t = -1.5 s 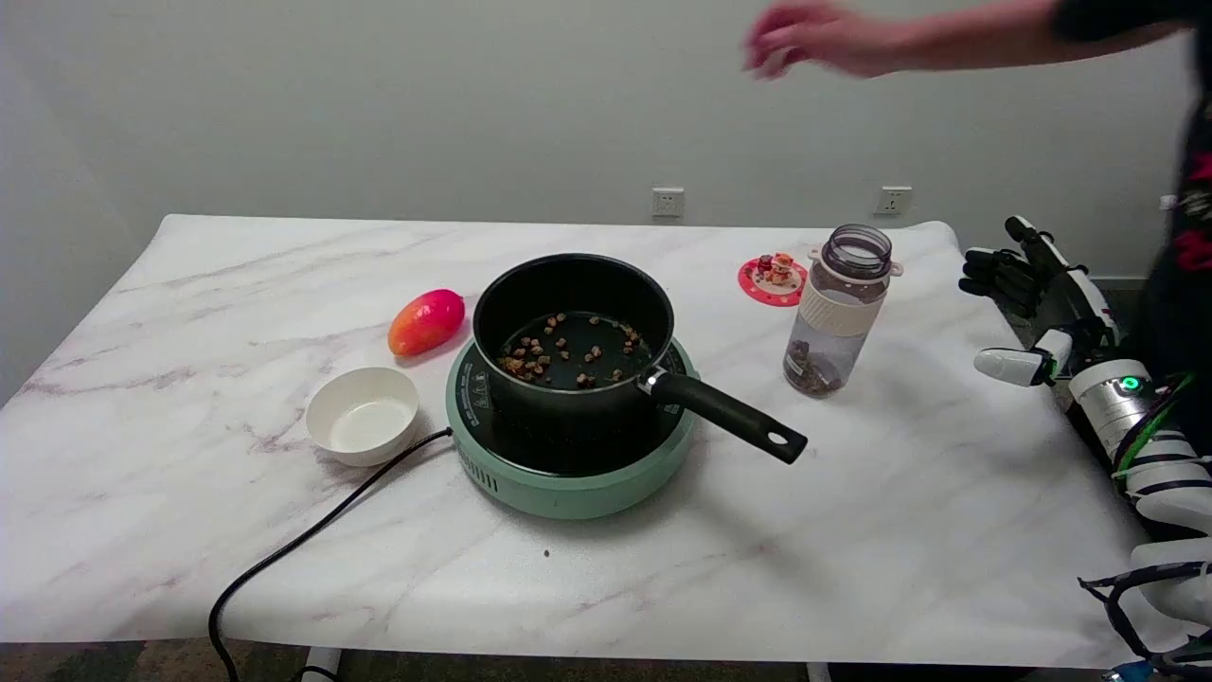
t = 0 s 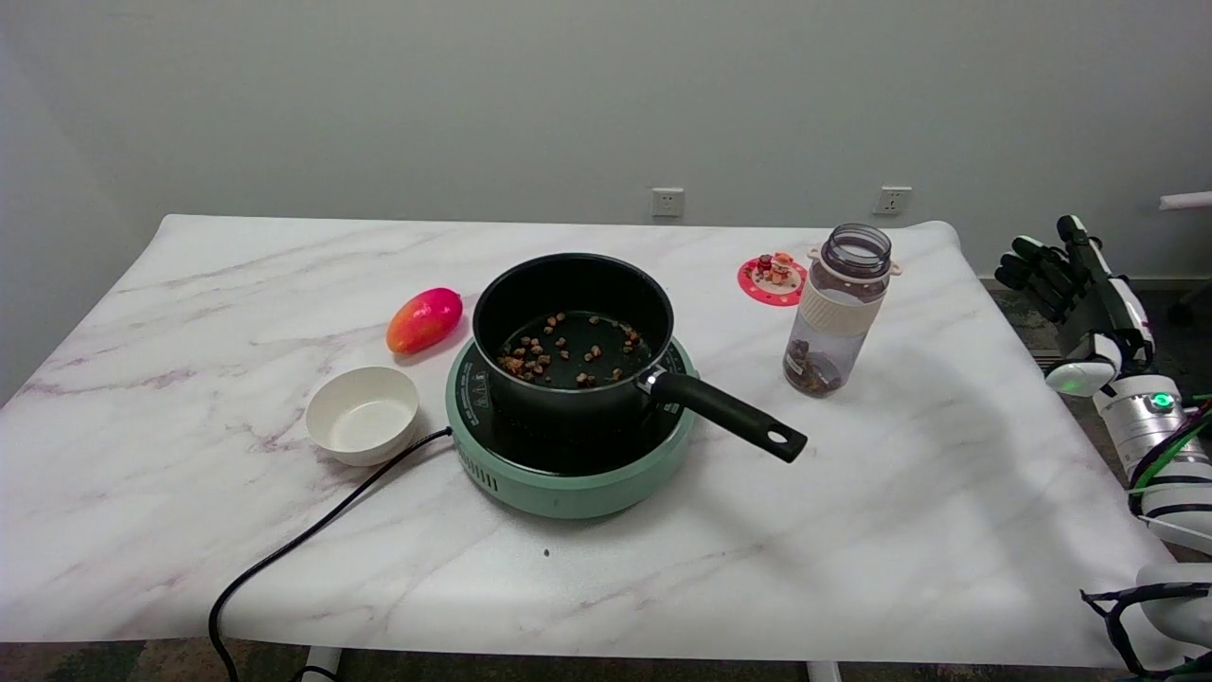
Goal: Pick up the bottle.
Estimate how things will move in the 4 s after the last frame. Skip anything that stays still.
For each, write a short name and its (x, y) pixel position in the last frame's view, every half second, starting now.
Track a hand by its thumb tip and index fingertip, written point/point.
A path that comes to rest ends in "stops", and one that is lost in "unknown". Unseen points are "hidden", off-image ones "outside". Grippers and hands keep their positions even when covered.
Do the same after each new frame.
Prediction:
clear bottle with beige sleeve: (835, 313) (835, 313) (835, 313) (834, 313) (830, 313) (833, 314) (837, 311) (845, 292) (822, 230)
five-fingered robot hand: (1051, 379)/(1066, 220) (1003, 369)/(1004, 213) (949, 366)/(933, 209) (897, 368)/(872, 211) (864, 364)/(841, 219) (827, 344)/(825, 244) (799, 323)/(814, 259) (809, 300)/(821, 237) (785, 248)/(794, 174)

